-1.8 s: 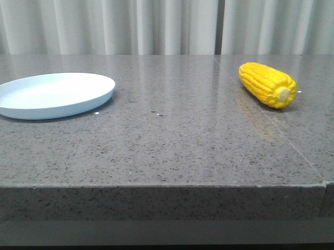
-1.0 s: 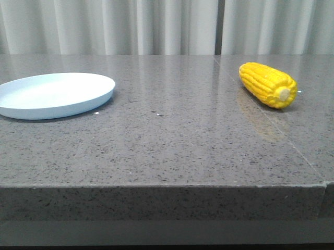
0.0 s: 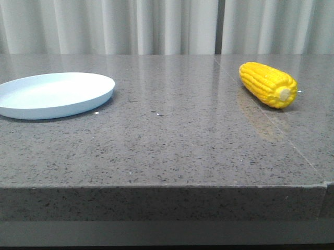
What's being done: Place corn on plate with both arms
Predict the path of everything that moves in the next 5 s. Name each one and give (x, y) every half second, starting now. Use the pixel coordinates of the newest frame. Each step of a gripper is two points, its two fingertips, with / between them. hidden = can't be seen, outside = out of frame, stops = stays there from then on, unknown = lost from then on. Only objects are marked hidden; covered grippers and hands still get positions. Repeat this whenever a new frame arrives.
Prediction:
light blue plate: (53, 95) (53, 95) (53, 95) (53, 95) (53, 95) (64, 87) (91, 66) (131, 74) (147, 98) (149, 102) (149, 102)
robot's left gripper: outside outside outside outside outside/(2, 76) outside (0, 64)/(1, 64) (80, 40)/(81, 40) (89, 61)/(106, 57) outside outside

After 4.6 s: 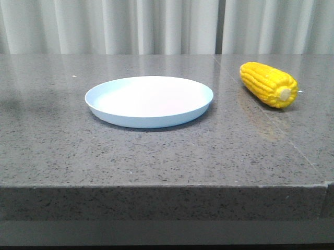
yellow corn cob: (268, 85) (268, 85) (268, 85) (268, 85) (268, 85) (269, 85) (263, 79) (188, 43) (159, 86) (154, 91) (154, 91)
robot's right gripper: outside outside outside outside outside (255, 73)/(292, 83) (262, 70)/(285, 77) (178, 29)/(202, 41) (146, 73)/(172, 83) (149, 17)/(181, 30) outside

